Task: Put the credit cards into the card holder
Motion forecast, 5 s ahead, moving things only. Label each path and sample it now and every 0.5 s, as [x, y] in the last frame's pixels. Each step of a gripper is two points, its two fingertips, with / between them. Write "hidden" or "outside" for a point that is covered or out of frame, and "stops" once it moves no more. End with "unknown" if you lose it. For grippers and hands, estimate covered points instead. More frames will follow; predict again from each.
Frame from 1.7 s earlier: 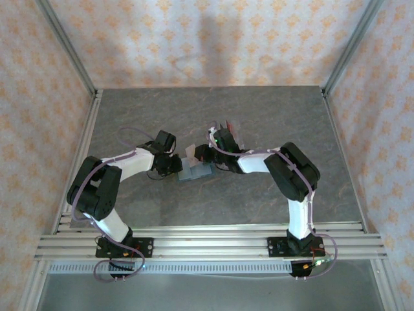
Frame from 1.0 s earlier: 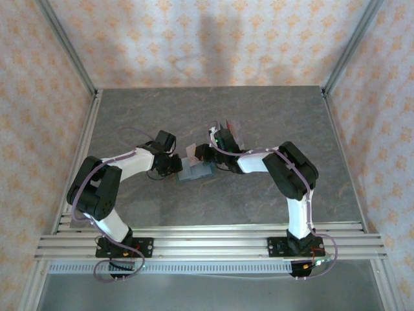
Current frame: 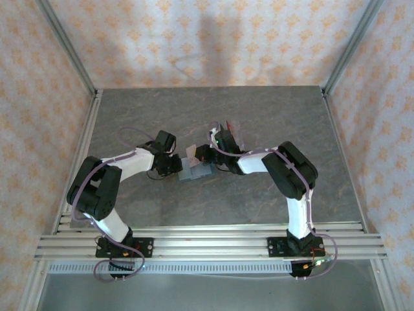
pale pink credit card: [193, 155] [194, 155] [195, 155] [194, 157] [192, 158] [191, 159] [191, 166] [188, 170] [187, 168] [185, 167] [183, 168]
robot's right gripper: [195, 153]/[195, 153] [195, 153]/[195, 153] [197, 153]/[197, 153] [196, 154]/[196, 154] [193, 155]/[193, 155] [193, 157]/[193, 157] [193, 164]/[193, 164] [189, 167]/[189, 167] [188, 164]/[188, 164] stops

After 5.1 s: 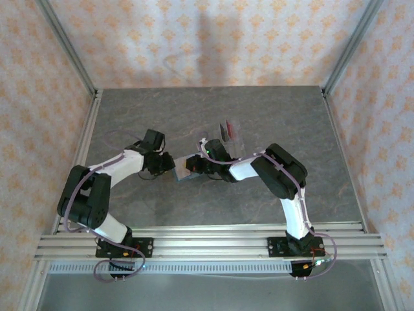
robot's right gripper: [185, 165]/[185, 165] [184, 167]/[184, 167] [183, 166]/[183, 166] [181, 166]/[184, 167] [181, 166]/[186, 167] [182, 166]/[188, 166] [186, 154]/[193, 154] [193, 156]/[198, 155] [194, 161]/[200, 159] [195, 161]/[200, 159] [196, 160]/[196, 160]

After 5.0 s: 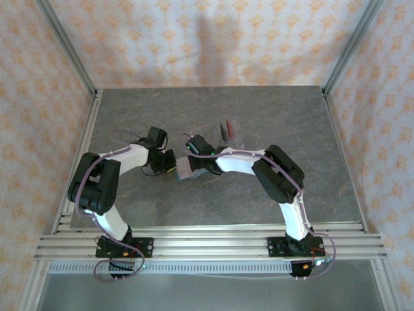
robot's right gripper: [196, 160]/[196, 160] [195, 160]/[195, 160] [194, 160]/[194, 160] [190, 161]/[190, 161] [181, 165]/[186, 164] [188, 154]/[195, 153] [200, 161]/[207, 161] [201, 165]/[209, 165] [202, 169]/[209, 168] [201, 169]/[208, 169] [195, 167]/[201, 167]

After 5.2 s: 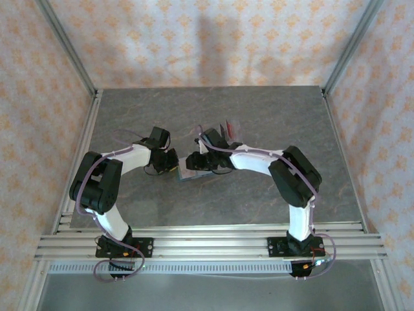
robot's left gripper: [176, 166]/[176, 166] [177, 165]/[178, 164] [170, 168]/[172, 166] [164, 168]/[167, 165] [164, 169]/[169, 165] [166, 170]/[170, 166] [169, 174]/[174, 170] stops
robot's right gripper: [188, 166]/[194, 166] [180, 164]/[187, 165] [179, 165]/[187, 166] [188, 155]/[190, 156] [184, 163]/[186, 164] [183, 163]/[187, 164] [186, 163]/[191, 164] [189, 162]/[195, 162] [194, 159]/[197, 159] [185, 162]/[190, 164] [179, 167]/[184, 170]

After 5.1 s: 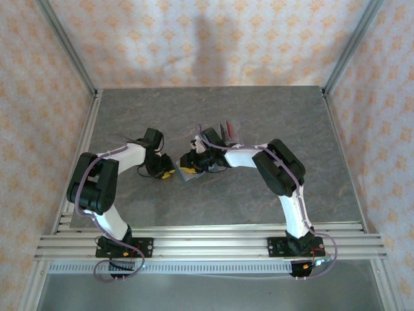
robot's left gripper: [170, 174]/[173, 172] [170, 174]/[176, 170] [171, 173]/[177, 169] [176, 173]/[180, 171] [183, 177]/[188, 175] [183, 178]/[186, 177] [182, 176]/[185, 176] stops
robot's right gripper: [179, 167]/[184, 169] [179, 167]/[184, 170] [179, 166]/[184, 169] [179, 166]/[184, 169] [179, 166]/[184, 169] [179, 166]/[184, 169] [179, 165]/[185, 168] [180, 158]/[186, 162] [204, 119]/[209, 121] [227, 124]/[233, 124] [224, 126]/[230, 126]

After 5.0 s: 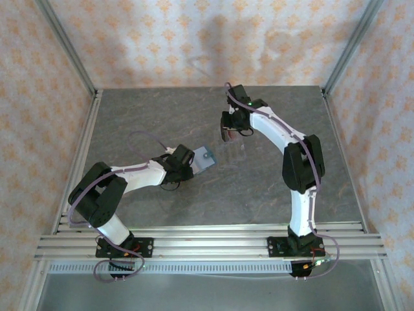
blue card holder: [196, 163] [196, 163] [196, 163] [196, 163] [196, 164] [191, 166] [185, 168] stops
pale pink credit card: [190, 167] [190, 167] [190, 167] [190, 167] [189, 168] [184, 168] [177, 169] stops
red credit card: [230, 130] [230, 130] [229, 127] [214, 128] [200, 143] [195, 156] [193, 161] [195, 163] [195, 162] [191, 160] [187, 156]
robot's left gripper: [184, 174]/[187, 173] [184, 174]/[187, 174] [184, 174]/[187, 173] [184, 174]/[187, 174] [185, 176]/[188, 175] [180, 180]/[184, 179] [172, 178]/[177, 176] [167, 172]/[174, 170] [168, 170]/[174, 169] [166, 174]/[171, 173] [166, 174]/[171, 173]
robot's right gripper: [224, 126]/[230, 126] [227, 129]/[230, 129] [229, 128]/[229, 128] [224, 120]/[224, 120] [200, 147]/[200, 147] [201, 155]/[201, 155] [198, 163]/[198, 163] [201, 164]/[201, 164] [199, 163]/[199, 163] [195, 160]/[195, 160] [190, 157]/[190, 157]

